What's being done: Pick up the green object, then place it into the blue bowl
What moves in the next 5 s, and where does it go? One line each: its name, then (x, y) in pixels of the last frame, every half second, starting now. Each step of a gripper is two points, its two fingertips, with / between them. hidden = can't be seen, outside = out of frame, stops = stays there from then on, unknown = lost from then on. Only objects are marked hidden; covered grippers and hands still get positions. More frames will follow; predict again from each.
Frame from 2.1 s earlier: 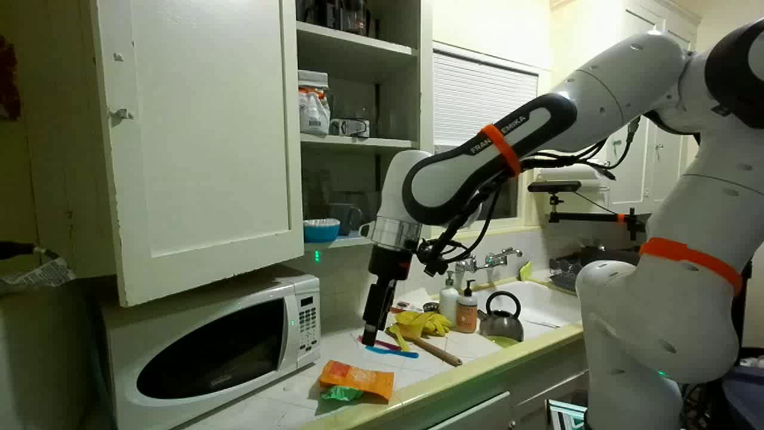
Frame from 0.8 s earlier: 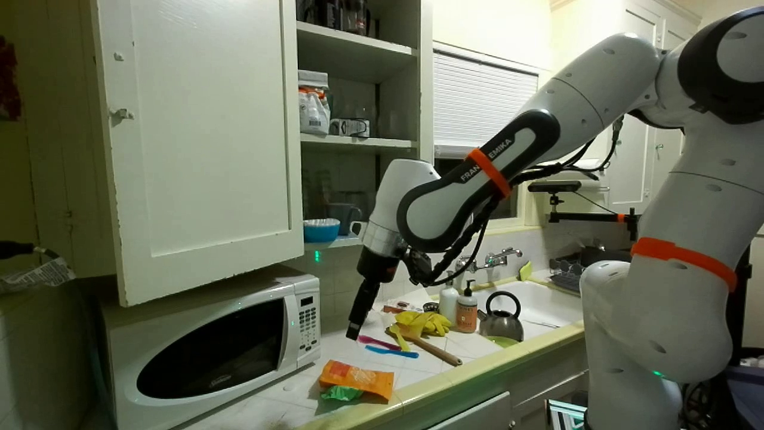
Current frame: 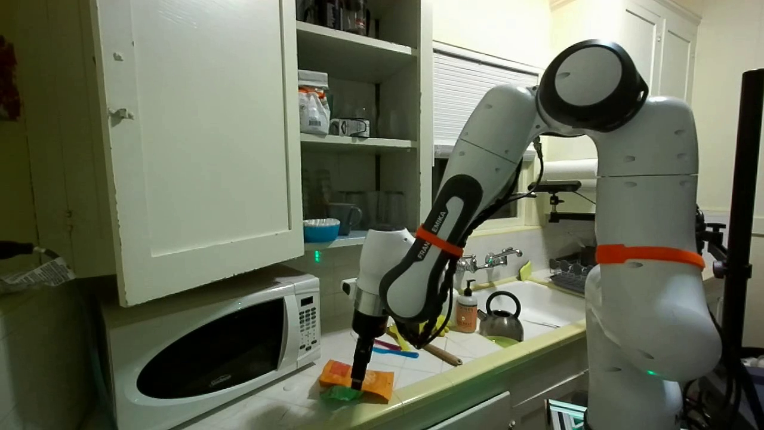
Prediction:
green packet: (341, 393) (341, 393) (341, 393) (341, 393) (341, 393) (341, 393) (337, 397) (323, 399) (312, 377) (334, 337) (344, 313)
gripper: (362, 361)/(356, 388) (366, 330)/(360, 356) (371, 366)/(366, 397) (361, 367)/(355, 399) (342, 379)/(337, 409) (331, 389)/(328, 410) (328, 397)/(328, 397) (305, 399)/(305, 400) (303, 362)/(303, 363) (330, 322)/(330, 322) (339, 299)/(339, 299)

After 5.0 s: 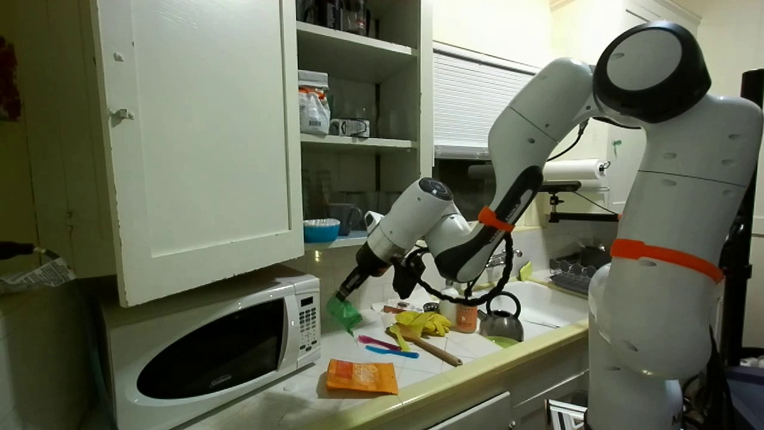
green packet: (344, 313) (364, 245) (372, 207) (364, 197) (349, 197) (333, 198) (321, 208) (317, 213) (315, 216) stops
gripper: (339, 299)/(339, 299) (363, 233)/(363, 233) (374, 187)/(373, 187) (368, 177)/(367, 177) (351, 182)/(351, 182) (331, 184)/(331, 184) (321, 196)/(321, 196) (317, 202)/(317, 202) (320, 210)/(312, 213) (326, 197)/(305, 203) (347, 189)/(322, 195)

